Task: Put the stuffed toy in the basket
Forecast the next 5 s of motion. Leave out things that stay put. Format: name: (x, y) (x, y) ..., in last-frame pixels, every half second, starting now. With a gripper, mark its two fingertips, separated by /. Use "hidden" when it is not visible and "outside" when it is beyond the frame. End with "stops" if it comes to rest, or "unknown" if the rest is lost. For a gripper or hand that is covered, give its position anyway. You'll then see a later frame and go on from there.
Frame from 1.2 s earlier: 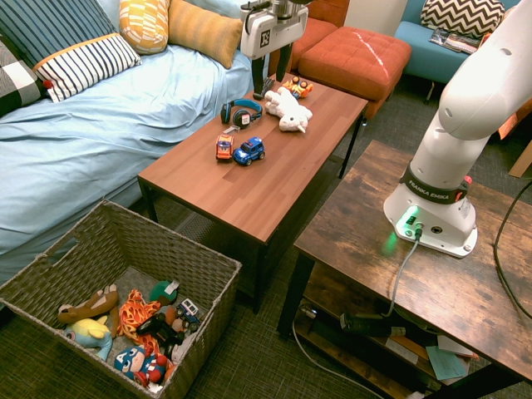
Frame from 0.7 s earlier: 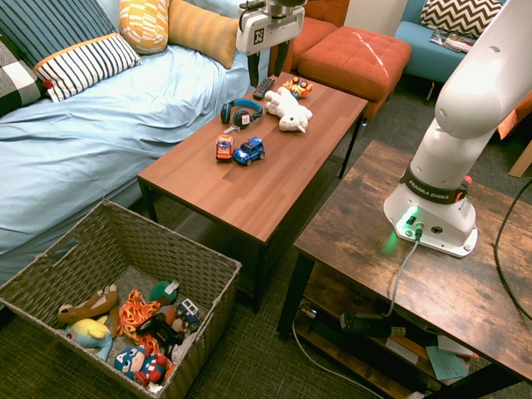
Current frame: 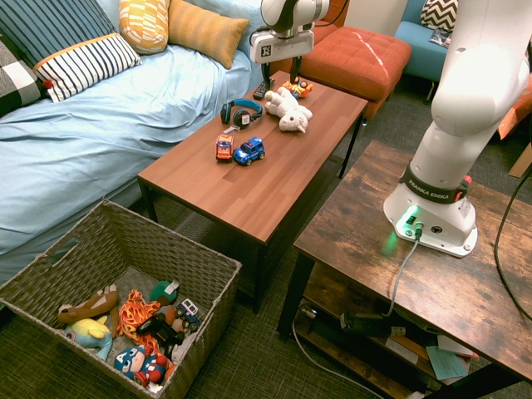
white stuffed unicorn: (288, 110) (288, 110) (288, 110) (288, 110) (288, 110) (280, 103) (236, 110) (177, 123) (124, 154) (124, 202) (125, 214)
gripper: (289, 83)/(268, 88) (299, 100)/(278, 104) (298, 109)/(278, 113) (299, 114)/(279, 117) (297, 116)/(280, 120) (286, 113)/(277, 114) (252, 87)/(248, 88) (183, 83)/(179, 86) (130, 150)/(126, 154) (127, 203)/(122, 208) (129, 213)/(124, 219)

